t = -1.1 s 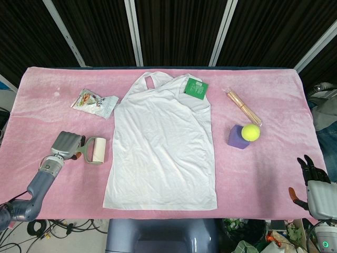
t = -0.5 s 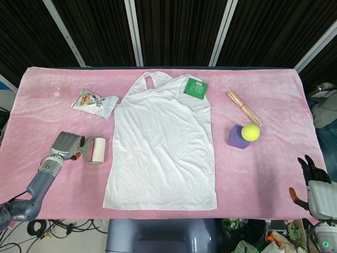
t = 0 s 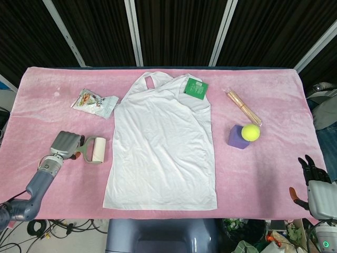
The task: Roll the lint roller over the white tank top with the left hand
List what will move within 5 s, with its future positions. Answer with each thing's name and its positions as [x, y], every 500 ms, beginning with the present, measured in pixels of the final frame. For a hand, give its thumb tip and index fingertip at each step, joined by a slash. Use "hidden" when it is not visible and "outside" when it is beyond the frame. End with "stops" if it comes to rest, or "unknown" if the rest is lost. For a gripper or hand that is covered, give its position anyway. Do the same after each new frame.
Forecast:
lint roller with green handle: [93, 150] [95, 145] [104, 140] [124, 138] [135, 141] [151, 144] [164, 144] [155, 145] [123, 144] [119, 146] [139, 150]
left robot hand: [80, 152]/[81, 144] [83, 149]/[84, 140] [92, 143]/[93, 134] [111, 139]/[114, 131] [123, 144]/[126, 136] [139, 147]/[142, 138] [152, 147]/[156, 138] [143, 148]/[146, 139] [111, 147]/[115, 138] [107, 149]/[111, 140] [127, 152]/[132, 144]

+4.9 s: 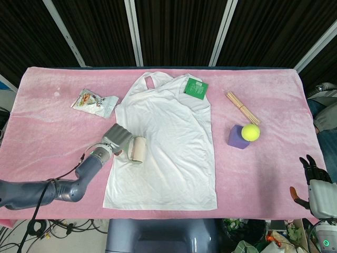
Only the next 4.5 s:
lint roller with green handle: [133, 149] [160, 155] [160, 154] [137, 150] [117, 148] [108, 143] [90, 147] [90, 149] [90, 153] [90, 153]
left robot hand: [122, 151]/[127, 142] [148, 157]/[154, 149] [148, 156]/[153, 148] [126, 152]/[131, 143] [105, 151]/[110, 142] [97, 148]/[99, 138] [77, 151]/[79, 142] [77, 154]/[81, 143] [75, 160]/[85, 137] [76, 161]/[85, 129]

